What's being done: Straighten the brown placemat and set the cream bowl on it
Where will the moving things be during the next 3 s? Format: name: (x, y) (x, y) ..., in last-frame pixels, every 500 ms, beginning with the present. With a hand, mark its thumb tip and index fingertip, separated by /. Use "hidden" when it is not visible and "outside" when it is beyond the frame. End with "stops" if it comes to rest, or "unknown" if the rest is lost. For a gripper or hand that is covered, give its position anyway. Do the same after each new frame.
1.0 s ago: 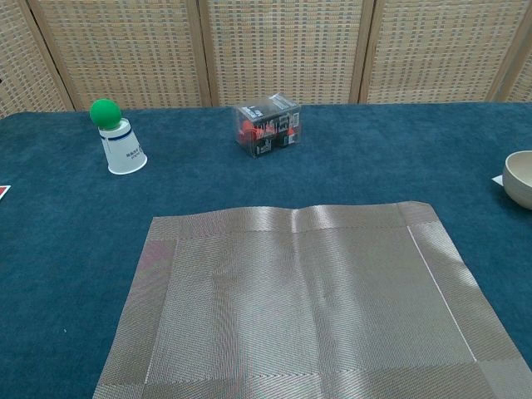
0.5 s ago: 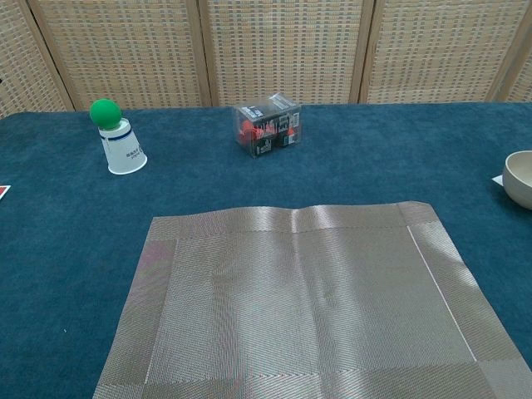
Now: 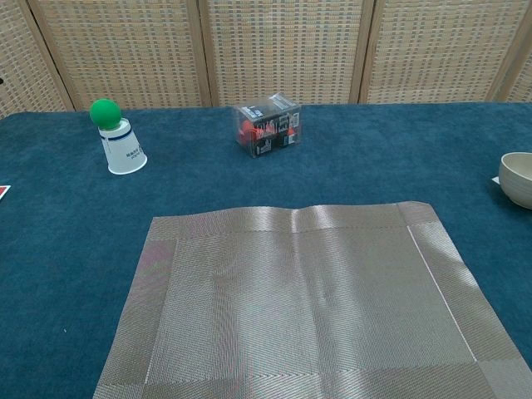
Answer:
cream bowl: (530, 182) (530, 175) (494, 175) (434, 204) (401, 250) (387, 264) (387, 273)
five-fingered robot hand: outside outside (500, 210)/(513, 186) (444, 247)/(455, 221) (412, 297)/(424, 273) (411, 309)/(416, 281) (471, 306)/(450, 242)

